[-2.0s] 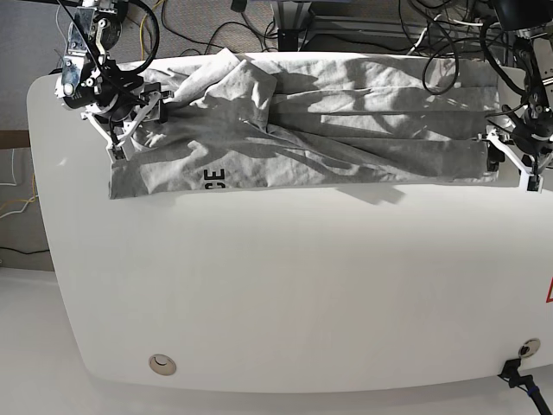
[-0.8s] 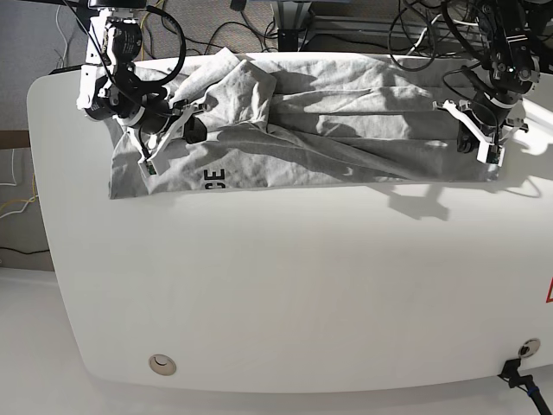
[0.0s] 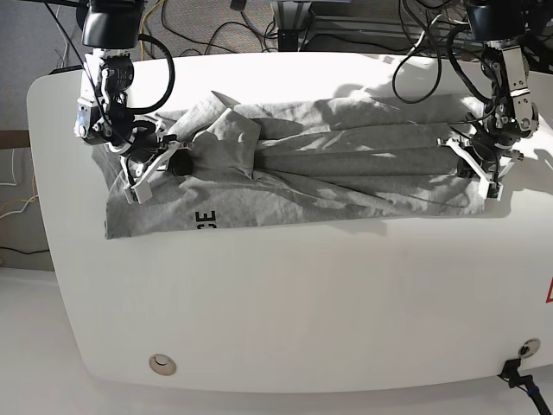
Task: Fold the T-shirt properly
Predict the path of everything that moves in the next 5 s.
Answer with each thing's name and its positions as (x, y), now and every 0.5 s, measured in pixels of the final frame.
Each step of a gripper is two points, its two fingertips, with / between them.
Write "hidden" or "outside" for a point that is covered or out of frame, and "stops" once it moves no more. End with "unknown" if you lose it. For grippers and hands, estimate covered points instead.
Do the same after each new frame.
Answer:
grey T-shirt with black lettering: (286, 164) (286, 164) (286, 164) (286, 164) (277, 164) (254, 165) (236, 166) stops
robot's left gripper: (462, 180)/(461, 180) (504, 171)/(466, 164) (470, 171)/(435, 165) (448, 165)/(446, 164) (449, 175)/(447, 174) (372, 175)/(370, 173) (324, 186)/(321, 185) (295, 196)/(292, 194) (307, 213)/(281, 185) (336, 186)/(322, 169) (327, 172)/(318, 158)
robot's right gripper: (185, 171)/(185, 171) (185, 171)/(185, 171) (185, 171)/(185, 171) (186, 171)/(186, 171) (187, 171)/(187, 171) (188, 171)/(188, 171) (189, 172)/(189, 172) (189, 172)/(189, 172) (191, 172)/(191, 172) (200, 173)/(200, 173) (205, 173)/(205, 173)

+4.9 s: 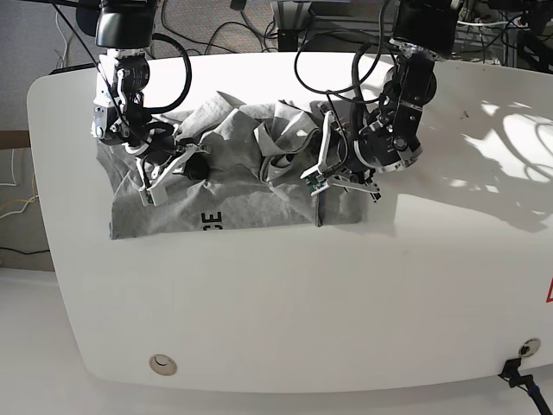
robot's left gripper: (324, 174)/(315, 160) (304, 182)/(295, 168) (274, 212)/(265, 199) (301, 198)/(290, 184) (248, 144)/(240, 128) (233, 146)/(226, 129) (330, 177)/(319, 166) (322, 167)/(321, 167) stops
robot's right gripper: (205, 173)/(205, 173) (205, 173)/(205, 173) (206, 173)/(206, 173) (206, 173)/(206, 173) (206, 172)/(206, 172) (207, 173)/(207, 173) (207, 172)/(207, 172) (205, 173)/(205, 173) (134, 209)/(106, 197) (133, 194)/(107, 183) (165, 189)/(145, 181)

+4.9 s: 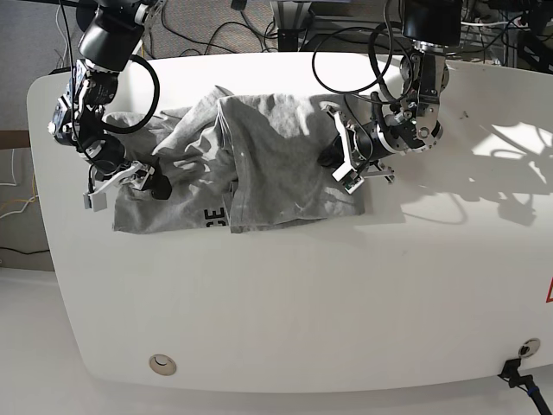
grey T-shirt with black lettering: (236, 163) (235, 157) (255, 156) (269, 157) (283, 157) (295, 158) (299, 155) (299, 153) (299, 153) (299, 153) (307, 153)
robot's left gripper: (325, 166)/(325, 166) (325, 166)/(324, 166) (318, 167)/(317, 167) (310, 167)/(309, 166) (337, 177)/(336, 176) (337, 163)/(337, 162) (339, 162)/(339, 162) (385, 200)/(384, 200) (391, 208)/(390, 207) (391, 207)/(390, 206) (390, 197)/(390, 197)
robot's right gripper: (167, 194)/(142, 184) (161, 175)/(159, 174) (193, 186)/(190, 186) (278, 183)/(275, 184) (271, 189)/(267, 190) (305, 187)/(302, 188) (336, 173)/(333, 174) (388, 172)/(361, 189) (272, 204)/(244, 215) (252, 163)/(225, 177) (317, 124)/(291, 145)

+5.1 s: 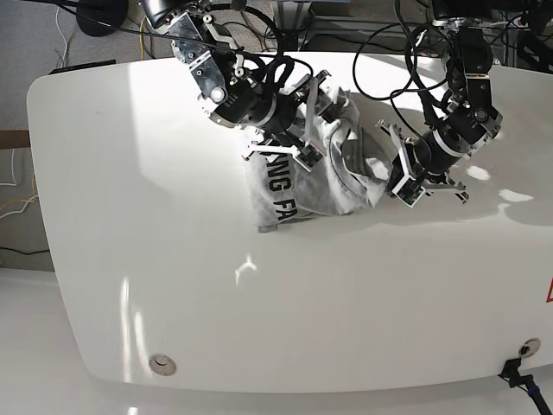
grey T-shirt with black lettering: (308, 153) (312, 151) (314, 150) (316, 170) (318, 201) (319, 204) (318, 205) (315, 200) stops
robot's left gripper: (390, 197)/(390, 197) (364, 192)/(364, 192) (321, 136)/(320, 135) (321, 156)/(321, 156) (342, 214)/(342, 214) (328, 150)/(328, 149) (350, 188)/(350, 188) (376, 189)/(376, 188) (423, 126)/(422, 126) (429, 44)/(428, 44) outside
robot's right gripper: (336, 123)/(310, 145) (314, 186)/(286, 205) (309, 213)/(309, 213) (270, 197)/(270, 197) (287, 186)/(287, 186) (264, 241)/(264, 241) (264, 177)/(264, 177) (264, 188)/(264, 188) (211, 144)/(211, 144) (211, 55)/(211, 55) outside

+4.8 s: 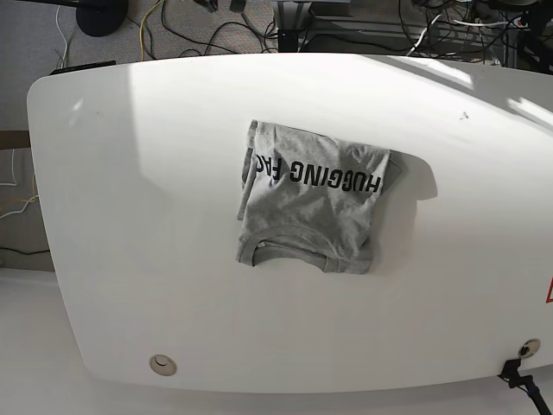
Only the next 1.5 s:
robot's left gripper: (420, 5)/(420, 5) outside outside (373, 2)/(372, 2)
robot's right gripper: (212, 12)/(212, 12) outside outside (206, 5)/(206, 5)

